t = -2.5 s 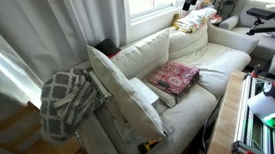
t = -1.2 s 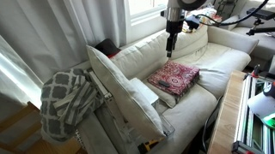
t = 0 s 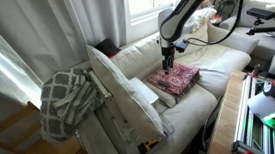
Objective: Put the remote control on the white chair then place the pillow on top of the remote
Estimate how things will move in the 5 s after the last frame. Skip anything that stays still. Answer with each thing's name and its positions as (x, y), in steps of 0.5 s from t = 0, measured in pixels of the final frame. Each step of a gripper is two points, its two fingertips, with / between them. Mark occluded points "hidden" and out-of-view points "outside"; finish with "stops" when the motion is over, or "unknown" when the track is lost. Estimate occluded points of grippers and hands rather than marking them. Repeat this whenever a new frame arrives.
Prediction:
black remote control: (164, 83) (164, 83) (164, 83) (164, 83) (164, 83) (164, 83) (162, 81) (160, 80) (157, 78) (151, 78) (148, 82)
gripper: (171, 68)/(167, 74) (168, 74)/(163, 80) (165, 76)/(159, 81) (166, 76)/(161, 81) (168, 79)/(163, 85) (166, 80)/(161, 85) (165, 81)/(161, 85) (162, 81)/(159, 83) (159, 77)/(155, 79) (151, 79)/(147, 81) (150, 80)/(146, 82)

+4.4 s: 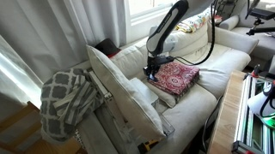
black remote control: (152, 77) (148, 81) (145, 85) (142, 89) stops
gripper: (153, 78)/(149, 80) (151, 80)/(147, 81) (146, 85)/(142, 86) (142, 88)/(138, 90) (142, 88)/(136, 90) (143, 79)/(133, 81) (140, 64)/(129, 66) (138, 62)/(127, 64) (123, 59)/(111, 58) (122, 64)/(112, 65) (119, 69)/(108, 75)

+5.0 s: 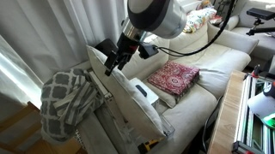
beige square pillow: (126, 94) (127, 93) (131, 90) (134, 90) (138, 91) (142, 92) (143, 96) (141, 101) (142, 101) (144, 102) (145, 102)
gripper: (119, 69)/(108, 75) (125, 70)/(116, 76) (123, 69)/(120, 71) (127, 71)/(126, 71) (133, 71)/(133, 71) (137, 74)/(137, 74) (144, 76)/(144, 76) (145, 81)/(145, 81) (149, 78)/(143, 80) (147, 67)/(137, 70) (143, 54)/(132, 54)

